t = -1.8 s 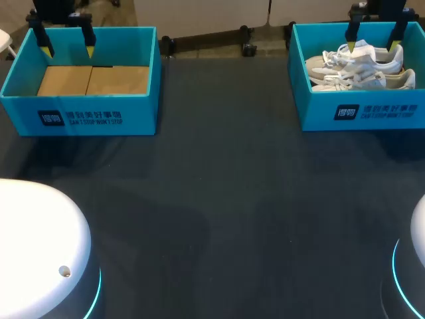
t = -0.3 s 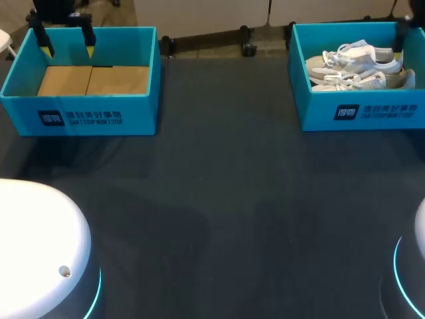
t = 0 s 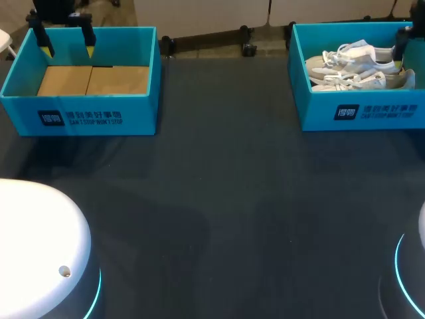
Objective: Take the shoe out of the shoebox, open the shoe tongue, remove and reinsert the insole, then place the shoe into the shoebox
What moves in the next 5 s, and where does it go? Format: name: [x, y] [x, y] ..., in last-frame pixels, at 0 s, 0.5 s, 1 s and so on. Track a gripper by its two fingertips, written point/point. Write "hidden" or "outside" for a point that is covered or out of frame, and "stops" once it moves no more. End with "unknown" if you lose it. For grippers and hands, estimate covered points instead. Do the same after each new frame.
white sneaker: [362, 91] [362, 91] [362, 91] [362, 91] [362, 89] [366, 77] [370, 54] [372, 45] [368, 45] [348, 59] [312, 81]
robot's right gripper: [398, 69]/outside [391, 77]/[424, 76] [392, 85]/[423, 84] [400, 90]/[416, 89] [409, 92]/[414, 92] [420, 76]/[423, 76] outside outside outside [409, 59]/[414, 59] [375, 82]/[380, 82]

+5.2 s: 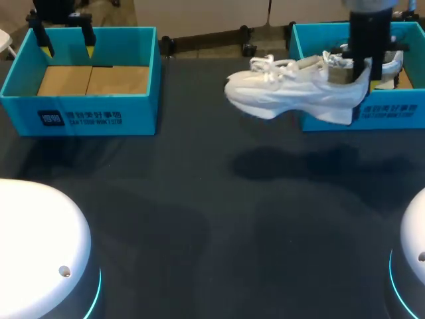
white sneaker: [296, 91] [264, 121] [239, 152] [234, 157] [229, 171] [224, 189] [224, 200] stops
robot's right gripper: [361, 93]/[366, 93] [336, 123]/[341, 123] [315, 151]/[320, 151] [311, 153]/[316, 153] [305, 160]/[310, 159] [290, 180]/[294, 180] [285, 190]/[289, 190] [276, 192]/[292, 190] [264, 179]/[300, 170] [255, 179]/[285, 158] [257, 184]/[276, 155]

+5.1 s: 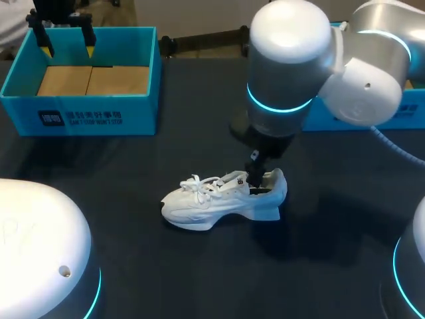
robot's right gripper: [257, 184]/[277, 155] [257, 180]/[267, 148] [288, 175]/[286, 141] [318, 189]/[307, 156] [323, 189]/[312, 156] [326, 187]/[318, 155] [331, 194]/[324, 163] [328, 204]/[323, 174] [327, 209]/[323, 178] [327, 209]/[323, 178] [308, 208]/[306, 177]

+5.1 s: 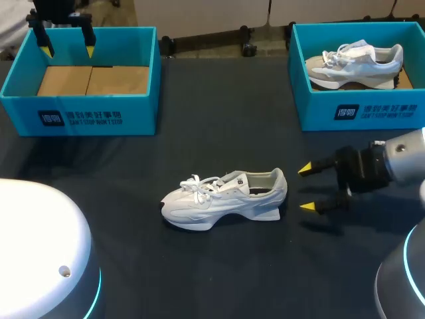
robot's left gripper: [54, 55]/[89, 55] [54, 55]/[89, 55] [54, 55]/[89, 55] [54, 55]/[89, 55] [54, 55]/[89, 55] [54, 55]/[89, 55] [54, 55]/[89, 55] [72, 62]/[107, 60] [98, 83]/[135, 81] [132, 115]/[170, 115] [164, 139]/[202, 142]
robot's right gripper: [302, 207]/[300, 177] [284, 206]/[285, 176] [277, 211]/[277, 182] [271, 210]/[270, 181] [264, 212]/[262, 184] [262, 212]/[261, 187] stops

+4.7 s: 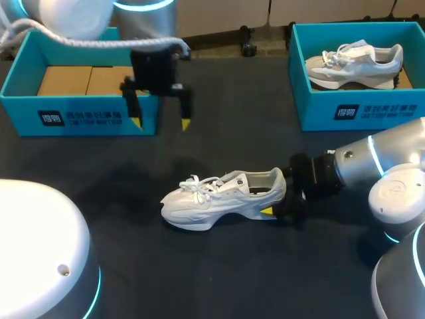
robot's left gripper: [145, 127]/[183, 128] [178, 145]/[215, 149] [205, 157]/[242, 162] [215, 166]/[251, 171] [221, 172]/[256, 177] [215, 180]/[250, 186] [201, 178]/[236, 185] [203, 177]/[226, 182] [218, 180]/[220, 180] [200, 181]/[202, 181] [178, 194]/[180, 194]

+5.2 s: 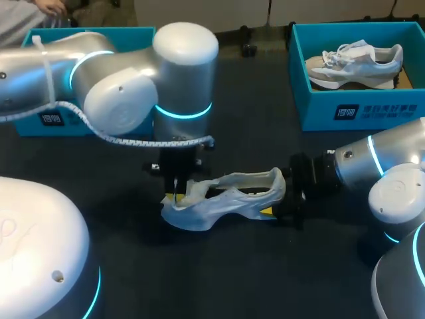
robot's left gripper: [173, 198]/[175, 198] [159, 203]/[174, 203] [154, 172]/[188, 178] [165, 130]/[192, 147] [189, 115]/[202, 138] [217, 131]/[217, 137] [230, 154]/[230, 155] [243, 174]/[243, 174] [244, 173]/[245, 174] [244, 182]/[245, 182] [248, 195]/[248, 195]

